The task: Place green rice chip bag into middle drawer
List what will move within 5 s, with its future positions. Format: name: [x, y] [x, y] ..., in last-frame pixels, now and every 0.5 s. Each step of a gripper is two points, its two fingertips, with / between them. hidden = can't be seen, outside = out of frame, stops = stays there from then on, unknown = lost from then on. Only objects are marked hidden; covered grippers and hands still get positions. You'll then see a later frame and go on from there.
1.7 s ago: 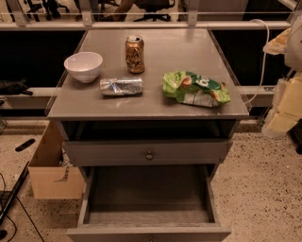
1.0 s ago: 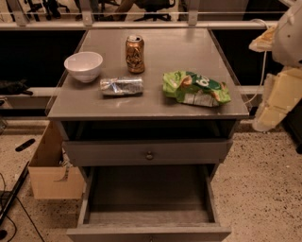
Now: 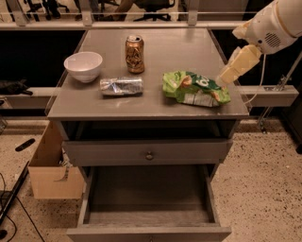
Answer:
green rice chip bag: [196, 89] [196, 89] [196, 89] [196, 89] [196, 88] [196, 87] [196, 86] [196, 85] [204, 84] [226, 77] [245, 99]
robot gripper: [219, 83]/[234, 33] [206, 93]/[220, 46] [200, 98]/[213, 55] [199, 100]/[210, 62] [198, 95]/[203, 74] [198, 93]/[203, 76] [199, 90]/[203, 78] [199, 88]/[202, 80] [208, 86]/[211, 78] [232, 79]/[237, 70] [250, 101]/[257, 92]

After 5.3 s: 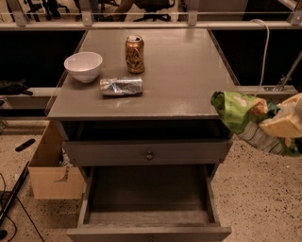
green rice chip bag: [256, 123] [245, 153] [229, 164] [202, 180] [193, 185] [185, 188] [180, 191] [182, 189] [181, 189] [178, 190] [172, 191]
robot gripper: [260, 126]/[269, 115] [251, 157]/[260, 146] [235, 168]/[244, 158] [207, 185]/[215, 175] [198, 190]/[206, 180] [190, 192]/[198, 183] [184, 196]/[191, 186] [185, 192]/[192, 183] [185, 193]/[191, 184] [181, 194]/[187, 186] [175, 195]/[180, 188]

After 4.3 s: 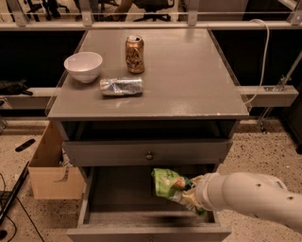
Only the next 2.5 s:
green rice chip bag: [179, 190] [174, 191] [169, 192] [158, 195] [146, 206] [146, 206]
robot gripper: [183, 194]/[189, 186] [177, 195]/[182, 187] [171, 196]/[176, 189] [161, 198]/[165, 191] [149, 206]/[152, 199] [149, 207]/[152, 200]

